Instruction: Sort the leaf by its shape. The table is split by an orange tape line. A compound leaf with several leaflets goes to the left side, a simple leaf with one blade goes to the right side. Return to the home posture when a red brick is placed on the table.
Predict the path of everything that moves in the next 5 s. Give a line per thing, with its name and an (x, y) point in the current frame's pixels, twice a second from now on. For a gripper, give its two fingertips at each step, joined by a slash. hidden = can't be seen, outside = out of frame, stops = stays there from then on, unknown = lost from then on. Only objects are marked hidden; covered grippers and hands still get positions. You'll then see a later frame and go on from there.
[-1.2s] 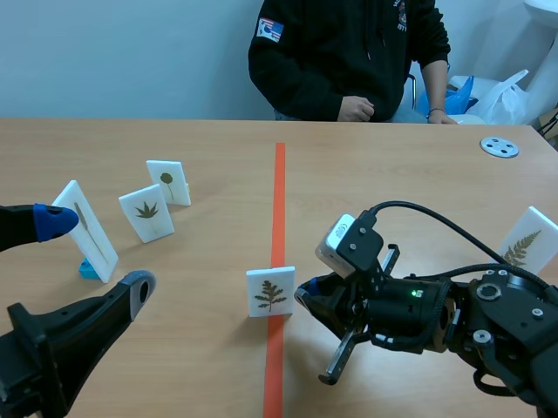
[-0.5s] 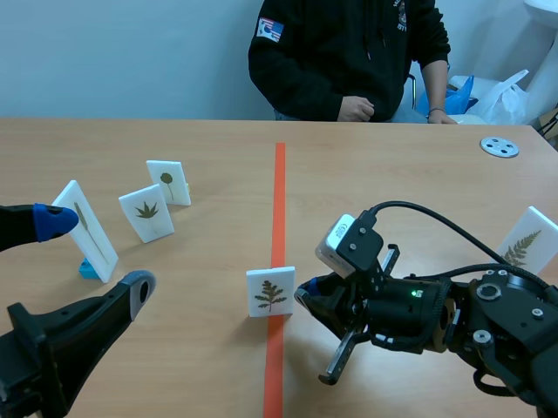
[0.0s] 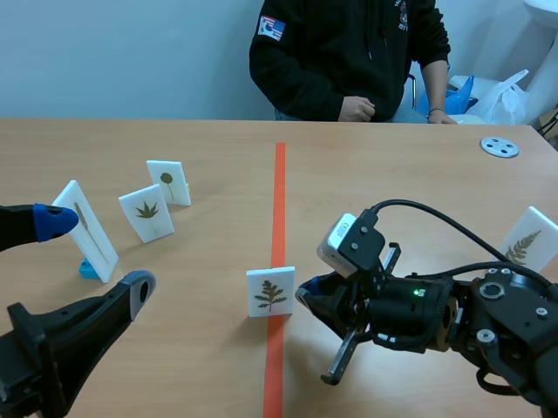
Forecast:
robot's right gripper: (300, 296)/(300, 296) (336, 286)/(336, 286) (430, 256)/(430, 256) outside outside outside (533, 221)/outside (410, 251)/(472, 215) (320, 296)/(365, 243) (248, 327)/(287, 266) (253, 326)/(270, 295)

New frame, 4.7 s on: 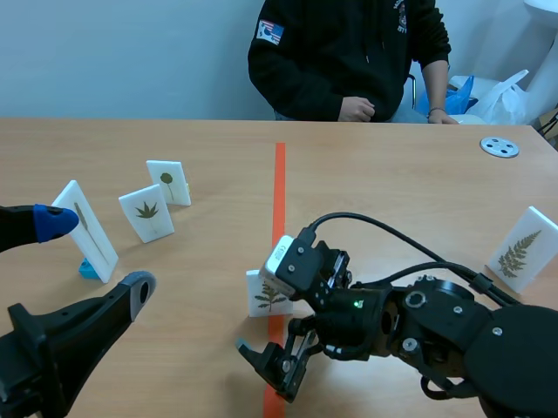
white oak leaf card: (270, 292) (262, 298) (278, 277) (357, 215) (449, 226) (466, 244) (484, 262) (484, 266) stops
robot's right gripper: (241, 343)/(278, 280) (257, 318)/(266, 302) (268, 283)/(270, 279) (345, 221)/(348, 219) (444, 232)/(448, 231) (473, 257)/(476, 257) (481, 265)/(487, 265) (469, 262)/(499, 264) (460, 219)/(502, 219) (469, 194)/(546, 185) (425, 279)/(500, 236)

